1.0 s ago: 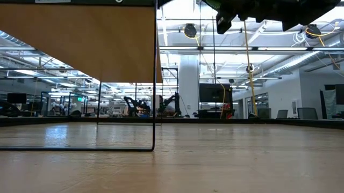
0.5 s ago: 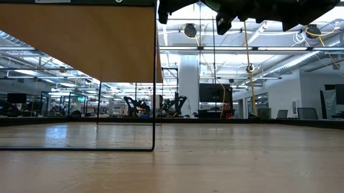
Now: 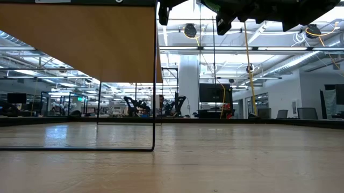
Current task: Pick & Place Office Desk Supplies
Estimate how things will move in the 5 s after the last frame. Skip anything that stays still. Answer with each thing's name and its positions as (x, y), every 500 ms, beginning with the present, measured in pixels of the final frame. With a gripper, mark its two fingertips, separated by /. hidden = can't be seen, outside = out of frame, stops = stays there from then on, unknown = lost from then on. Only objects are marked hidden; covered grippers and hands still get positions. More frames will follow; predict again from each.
robot's left gripper: outside outside outside outside outside outside outside (71, 10)/(65, 3) (71, 12)/(65, 6) (73, 23)/(68, 16) (76, 33)/(72, 27)
robot's right gripper: outside outside/(203, 3) outside/(220, 7) outside/(222, 3) outside/(223, 3) outside outside/(248, 5) (263, 1)/(253, 13) (269, 25)/(261, 34) (265, 49)/(259, 56) (264, 65)/(259, 71)

